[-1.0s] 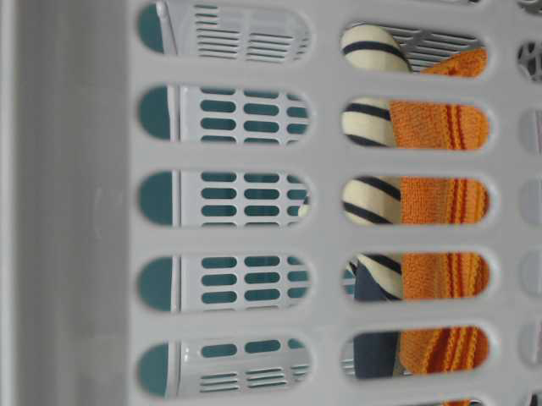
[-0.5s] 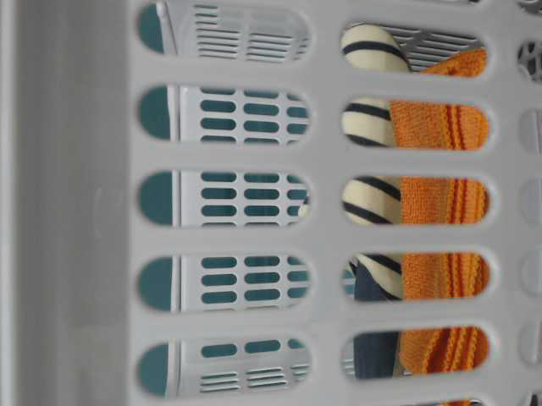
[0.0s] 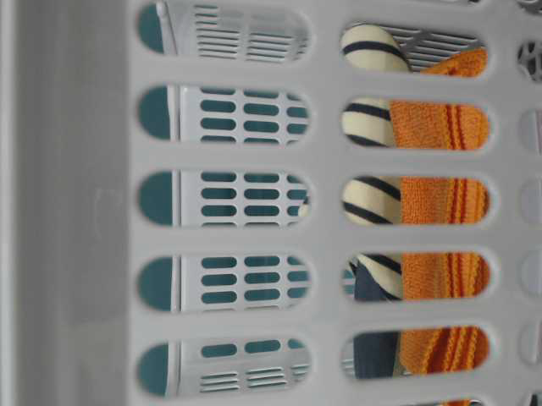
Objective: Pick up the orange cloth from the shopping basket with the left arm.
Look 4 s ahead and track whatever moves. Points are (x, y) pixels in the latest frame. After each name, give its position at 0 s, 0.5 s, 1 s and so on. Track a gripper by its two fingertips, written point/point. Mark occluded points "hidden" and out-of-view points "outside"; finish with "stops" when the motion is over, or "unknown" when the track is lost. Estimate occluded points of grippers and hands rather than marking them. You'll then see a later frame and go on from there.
orange cloth: (443, 222) (443, 222) (443, 222) (443, 222) (447, 222) (440, 228) (311, 235) hidden hidden
black and white gripper: outside outside (339, 213)/(337, 243) (434, 221)/(431, 249) (490, 229)/(489, 250) (496, 230)/(494, 241) (335, 227)/(334, 244) outside outside

